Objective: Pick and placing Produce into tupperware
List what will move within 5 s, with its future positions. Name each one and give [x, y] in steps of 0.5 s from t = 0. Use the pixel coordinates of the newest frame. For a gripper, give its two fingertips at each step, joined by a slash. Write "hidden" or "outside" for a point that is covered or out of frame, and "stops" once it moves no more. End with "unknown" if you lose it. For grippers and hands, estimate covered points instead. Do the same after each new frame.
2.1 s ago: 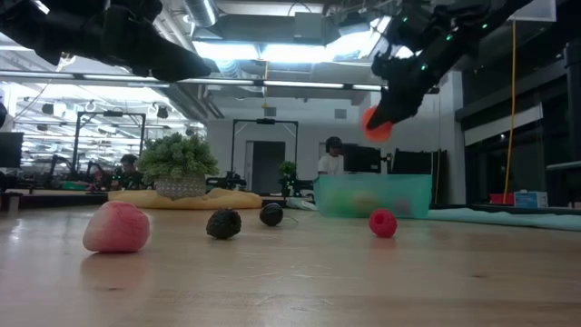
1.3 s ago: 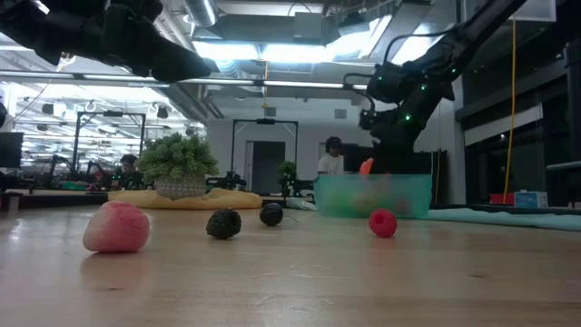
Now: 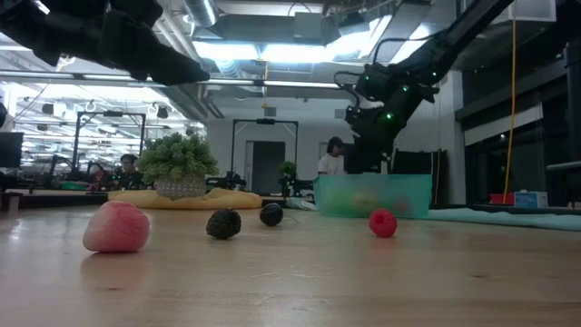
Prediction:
robot's left gripper: [209, 77]/[200, 69] [205, 71]/[195, 64] [191, 61]/[175, 49] [182, 69]/[159, 52] [171, 79]/[138, 62] [167, 78]/[131, 60] stops
robot's right gripper: [348, 173]/[354, 175] [347, 165]/[353, 169] [351, 111]/[349, 119] [352, 89]/[345, 102] [352, 91]/[346, 105] [385, 105]/[367, 116] [386, 152]/[367, 157] [408, 210]/[381, 212] [379, 248]/[353, 240] [398, 254]/[369, 245] [397, 255]/[371, 246]

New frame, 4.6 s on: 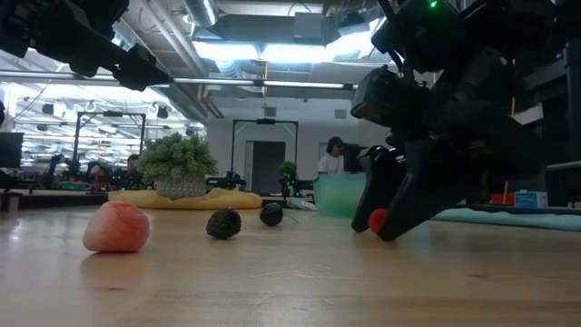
red raspberry: [382, 223] [381, 222] [380, 221] [388, 215] [382, 128] [386, 127] [393, 153] [391, 121] [390, 105] [390, 122] [390, 126]
robot's left gripper: [166, 80]/[128, 62] [165, 81]/[128, 63] [165, 81]/[128, 63] [165, 80]/[128, 63] [165, 81]/[128, 64] [167, 84]/[132, 69] [169, 87]/[138, 74] [178, 70]/[148, 57] [185, 91]/[171, 81] [187, 97]/[177, 89] [186, 100]/[176, 92]
robot's right gripper: [397, 254]/[369, 244] [397, 256]/[374, 248] [396, 257]/[383, 252] [386, 239]/[378, 238] [374, 120]/[370, 124] [376, 112]/[373, 114] [385, 154]/[383, 156] [384, 116]/[381, 120] [383, 99]/[380, 104] [379, 119]/[382, 122] [385, 125]/[389, 127]

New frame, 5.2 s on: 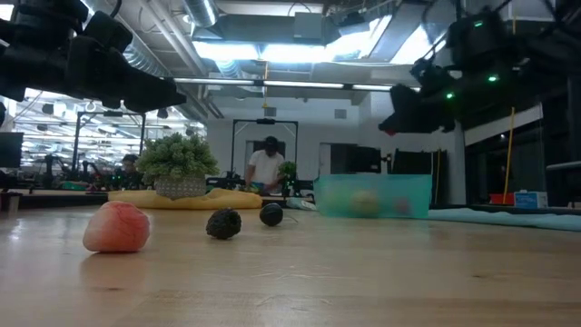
red raspberry: [389, 127] [386, 138] [390, 140] [387, 152] hidden hidden hidden hidden hidden hidden hidden
robot's left gripper: [186, 100]/[176, 92] [185, 107]/[174, 100] [184, 109]/[173, 102] [184, 109]/[173, 103] [184, 110]/[173, 104] [184, 110]/[173, 104] [184, 110]/[173, 104] [184, 110]/[173, 104] [182, 99]/[164, 86] [166, 100]/[149, 77] [137, 77]/[116, 41]
robot's right gripper: [380, 128]/[385, 129] [376, 140]/[381, 140] [385, 146]/[385, 145] [383, 155]/[382, 154] [380, 176]/[379, 175] [386, 187]/[384, 186] [383, 187]/[383, 184] [382, 187]/[385, 184] [360, 149]/[364, 150] [357, 142]/[357, 146] [359, 131]/[354, 136]

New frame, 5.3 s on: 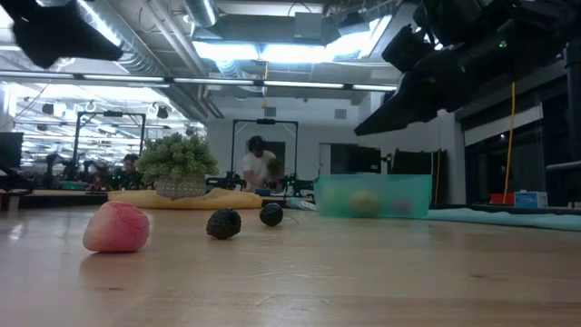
pink and white strawberry: [116, 228] [116, 228] [116, 228] [116, 228] [116, 228] [116, 228] [116, 228] [116, 228] [116, 228] [116, 228] [131, 227]
robot's left gripper: [122, 56]/[98, 2] [39, 29]/outside outside outside outside outside/[15, 114] outside outside outside outside [69, 201]/[100, 211]
robot's right gripper: [362, 128]/[355, 133] [375, 120]/[361, 126] [379, 119]/[363, 124] [379, 119]/[363, 124] [380, 120]/[364, 125] [380, 120]/[364, 126] [387, 116]/[368, 122] stops

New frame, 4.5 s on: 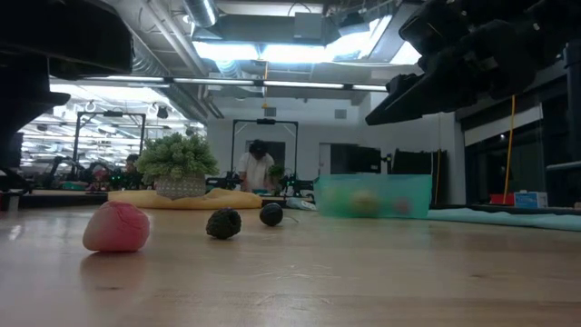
red strawberry: hidden hidden [165, 49] [254, 36] [361, 49] [392, 2] [362, 34] [343, 63] [297, 70] [265, 76] [260, 90]
pink and white strawberry: [116, 228] [131, 227] [143, 227] stops
robot's left gripper: outside [69, 201]/[100, 211] [183, 63]/[211, 47] [247, 58]/[276, 49] [362, 92]/[391, 87] [396, 18]/[412, 5] [367, 46]/[376, 36] [364, 88]/[372, 79] [306, 77]/[309, 67] [276, 90]/[278, 82] [272, 100]/[273, 94]
robot's right gripper: [387, 116]/[368, 122] [386, 116]/[367, 122] [395, 67]/[378, 79] [398, 67]/[381, 81] [427, 67]/[403, 82] [477, 74]/[450, 89] [478, 77]/[452, 92] [477, 77]/[451, 90] [439, 81]/[425, 96] [396, 67]/[393, 81] [374, 80]/[373, 103]

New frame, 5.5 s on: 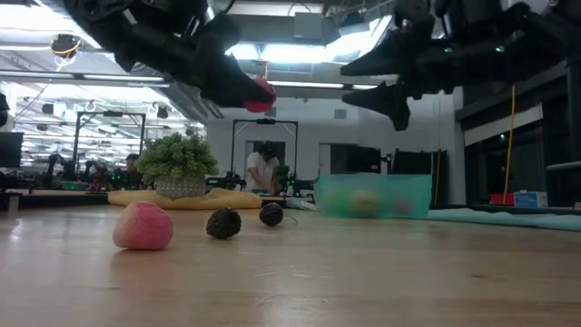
robot's left gripper: [271, 106]/[271, 101] [274, 100]/[273, 97] [275, 97]/[273, 96] [274, 97]/[272, 98] [272, 101]/[269, 103] [272, 100]/[270, 102] [273, 100]/[270, 102] [272, 100]/[270, 102] [273, 100]/[269, 102] [270, 102]/[268, 106] [265, 95]/[262, 99]
robot's right gripper: [341, 73]/[342, 99] [307, 71]/[313, 100] [286, 62]/[295, 95] [272, 62]/[279, 99] [252, 70]/[262, 104] [250, 71]/[260, 104] [251, 71]/[262, 105] [252, 75]/[263, 105] [254, 80]/[262, 103] stops

